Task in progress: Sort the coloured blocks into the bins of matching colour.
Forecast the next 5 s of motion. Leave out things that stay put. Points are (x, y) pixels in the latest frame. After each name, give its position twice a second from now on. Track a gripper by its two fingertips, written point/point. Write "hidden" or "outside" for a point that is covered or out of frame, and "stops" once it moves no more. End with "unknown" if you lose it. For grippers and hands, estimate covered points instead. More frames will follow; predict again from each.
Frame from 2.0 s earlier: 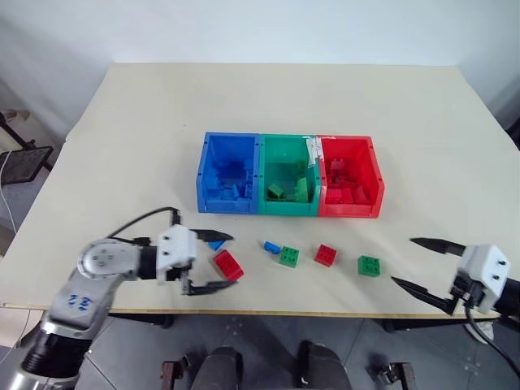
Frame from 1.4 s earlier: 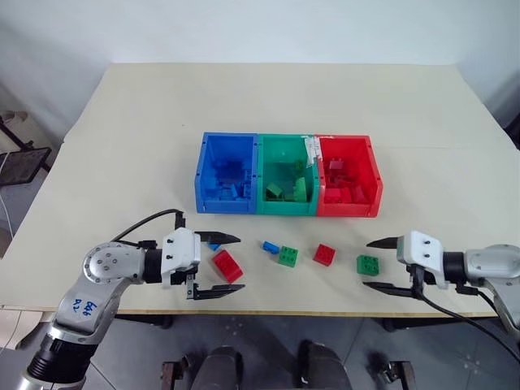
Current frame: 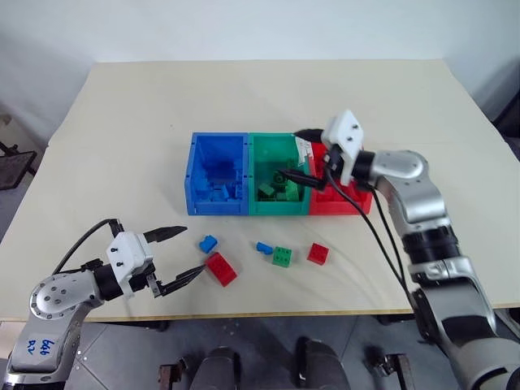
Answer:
small red block: (318, 253) (317, 253) (320, 252) (322, 250) (349, 154) (330, 167) (323, 165) (325, 165) (326, 165) (322, 164) (321, 165)
green studded block: (282, 257) (281, 256) (285, 256) (287, 256) (284, 257) (284, 257) (279, 255) (286, 248) (292, 238) (281, 203) (271, 188)
left gripper: (188, 227)/(206, 265) (232, 235)/(240, 279) (232, 240)/(238, 284) (223, 240)/(231, 283) (205, 219)/(223, 255) (200, 218)/(219, 254) (186, 236)/(195, 276) (188, 236)/(200, 275) (190, 237)/(204, 276) (179, 231)/(196, 268) (168, 229)/(185, 264)
right gripper: (293, 133)/(277, 171) (366, 217)/(354, 255) (354, 235)/(346, 265) (318, 240)/(314, 258) (352, 145)/(336, 161) (339, 160)/(322, 197) (354, 237)/(354, 278) (310, 234)/(309, 264) (282, 231)/(279, 247) (296, 216)/(291, 243) (310, 230)/(312, 269)

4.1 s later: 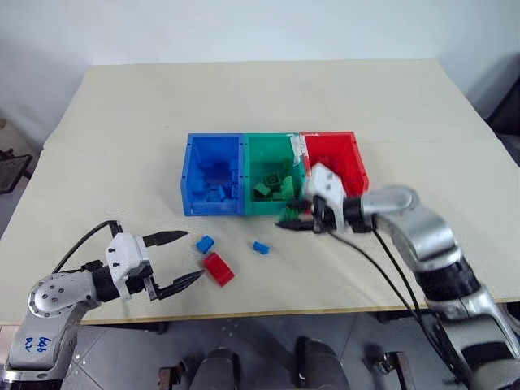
green square block: (272, 180) (271, 177) (271, 173) (277, 171) (282, 172) (286, 172) (286, 171) (284, 171) (278, 171) (283, 171) (284, 171)
small red block: (323, 164) (322, 164) (321, 165) (328, 166) (333, 167) (337, 167) (336, 167) (334, 167) (329, 166) (333, 167) (334, 167)
green studded block: (289, 215) (279, 200) (269, 186) (272, 180) (277, 180) (281, 180) (280, 179) (279, 179) (273, 179) (277, 179) (279, 179)
narrow blue block: (261, 248) (260, 248) (260, 248) (265, 248) (269, 248) (269, 239) (252, 199) (228, 171) (225, 192) (229, 192) (231, 192)
long red block: (218, 269) (217, 269) (217, 270) (222, 268) (226, 267) (229, 265) (229, 265) (227, 266) (223, 267) (226, 267) (227, 271)
wide blue block: (205, 244) (204, 244) (203, 244) (209, 243) (213, 242) (217, 240) (217, 240) (215, 241) (211, 242) (214, 241) (216, 241)
left gripper: (188, 232)/(205, 271) (177, 231)/(194, 267) (165, 229)/(183, 264) (215, 228)/(223, 264) (279, 231)/(276, 265) (272, 231)/(272, 250) (250, 192)/(260, 203) (223, 150)/(241, 167) (163, 207)/(179, 241) (209, 249)/(204, 290) (237, 260)/(227, 288)
right gripper: (285, 205)/(275, 223) (299, 219)/(295, 248) (313, 233)/(316, 274) (342, 230)/(339, 274) (369, 234)/(360, 277) (372, 234)/(361, 276) (359, 206)/(339, 246) (354, 192)/(331, 227) (346, 201)/(330, 240) (343, 230)/(339, 273) (341, 250)/(340, 296)

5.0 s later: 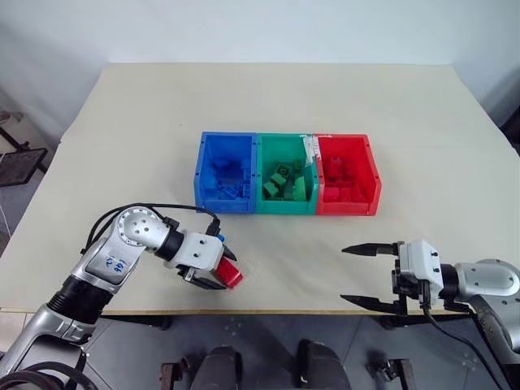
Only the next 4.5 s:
long red block: (227, 271) (295, 194) (348, 138) (337, 170) (336, 171) (337, 171) (336, 171) (335, 171) (333, 170) (331, 170)
wide blue block: (216, 241) hidden hidden (216, 241) (214, 241) (215, 241) (214, 242) (219, 210) (224, 164) (219, 169)
left gripper: (237, 260)/(227, 288) (297, 184)/(299, 207) (342, 125)/(354, 146) (331, 134)/(339, 170) (186, 200)/(197, 240) (188, 219)/(205, 249) (208, 228)/(225, 250) (218, 202)/(230, 212) (222, 155)/(240, 171) (218, 158)/(244, 184)
right gripper: (341, 250)/(340, 296) (388, 221)/(366, 256) (421, 199)/(384, 226) (401, 204)/(368, 236) (340, 208)/(331, 253) (327, 221)/(323, 265) (322, 233)/(320, 277) (339, 217)/(327, 258) (365, 190)/(338, 226) (363, 192)/(336, 229)

